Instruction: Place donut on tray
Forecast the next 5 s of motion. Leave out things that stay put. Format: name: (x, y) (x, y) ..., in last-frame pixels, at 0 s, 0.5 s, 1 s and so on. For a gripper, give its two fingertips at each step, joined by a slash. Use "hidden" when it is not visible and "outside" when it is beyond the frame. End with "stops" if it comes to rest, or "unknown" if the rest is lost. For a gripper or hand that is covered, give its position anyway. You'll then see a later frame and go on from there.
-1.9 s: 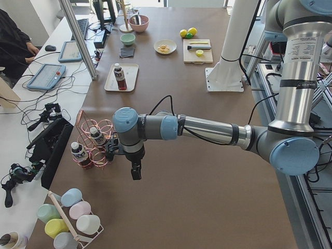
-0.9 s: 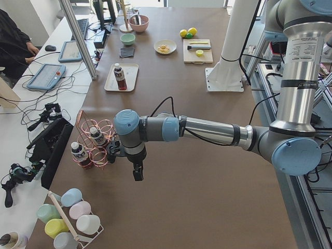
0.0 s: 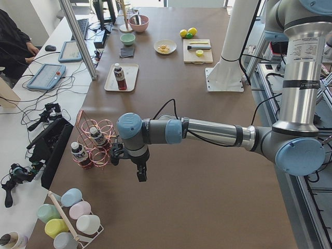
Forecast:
right gripper: outside outside outside outside (159, 17)/(159, 15) (160, 27)/(160, 24) (162, 34)/(162, 32) (164, 39)/(164, 36) (165, 41)/(165, 39) (165, 42)/(165, 40) (162, 38)/(162, 36)

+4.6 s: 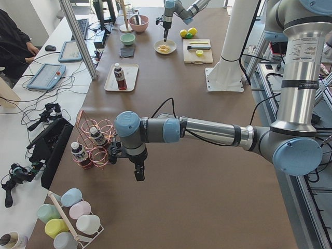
cream plate with donut: (165, 47) (160, 42) (154, 37) (147, 38) (136, 48) (129, 56) (122, 64) (119, 68) (121, 70) stops
right gripper: (165, 42)/(165, 40) (161, 37)/(161, 35) (157, 32)/(158, 31) (151, 32)/(152, 31) (142, 42)/(143, 41) (136, 50)/(137, 48) (130, 57)/(131, 56) (126, 61)/(129, 59) (125, 60)/(131, 58) (124, 60)/(132, 57) (129, 45)/(137, 41)

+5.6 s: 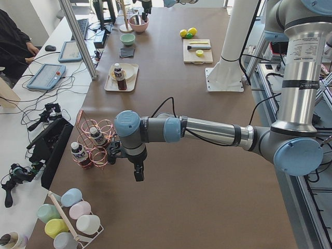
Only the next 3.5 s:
right gripper: (144, 21)/(146, 22) (149, 17)/(150, 17) (154, 12)/(154, 11) (158, 8)/(158, 6) stops

